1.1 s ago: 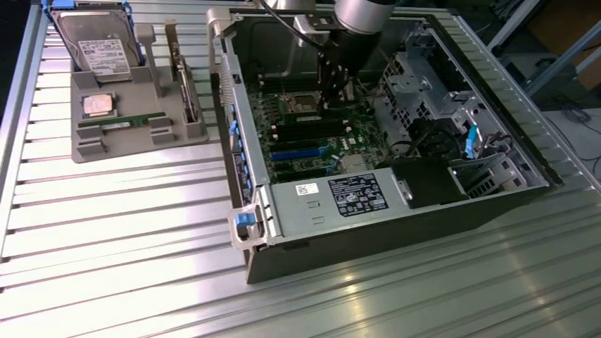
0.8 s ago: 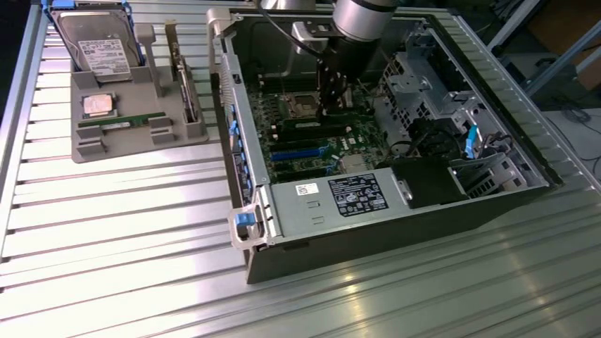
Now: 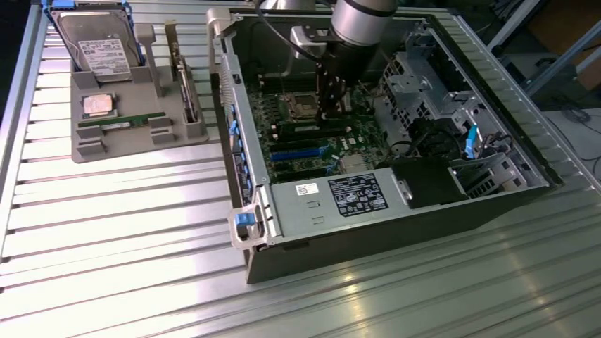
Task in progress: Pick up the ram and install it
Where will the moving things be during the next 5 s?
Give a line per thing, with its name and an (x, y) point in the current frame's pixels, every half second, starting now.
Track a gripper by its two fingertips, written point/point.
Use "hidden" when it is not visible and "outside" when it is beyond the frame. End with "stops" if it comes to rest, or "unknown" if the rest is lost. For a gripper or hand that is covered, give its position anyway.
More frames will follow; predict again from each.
gripper: (315, 181)/(315, 182) (315, 182)/(315, 183) (314, 183)/(315, 184) (313, 182)/(313, 183) (312, 183)/(312, 183) (312, 183)/(312, 184) (313, 177)/(313, 180) (328, 178)/(328, 178) (357, 179)/(357, 179) (369, 168)/(369, 168) (371, 164)/(371, 164)

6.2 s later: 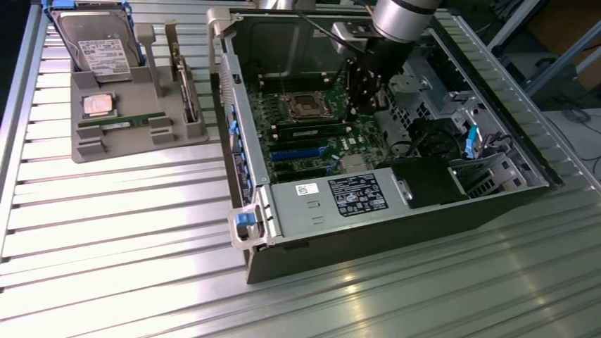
gripper: (346, 181)/(346, 181) (345, 183)/(346, 184) (338, 180)/(338, 180) (319, 179)/(319, 179) (302, 178)/(302, 178) (287, 180)/(287, 180) (286, 183)/(286, 183) (287, 179)/(287, 179) (283, 180)/(283, 180) (282, 184)/(282, 184) (282, 187)/(282, 187)

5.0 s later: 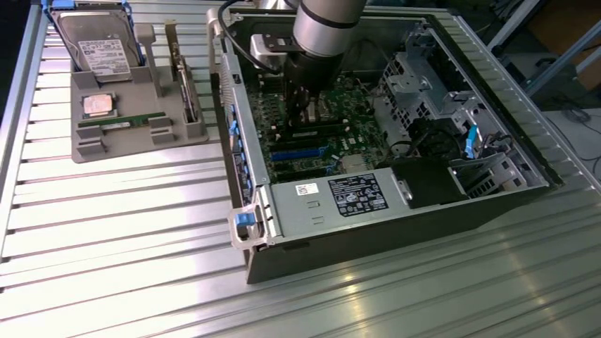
gripper: (282, 187)/(282, 187) (285, 179)/(285, 179) (308, 179)/(308, 179) (328, 179)/(328, 180) (347, 180)/(347, 180) (365, 178)/(365, 178) (377, 156)/(377, 157) stops

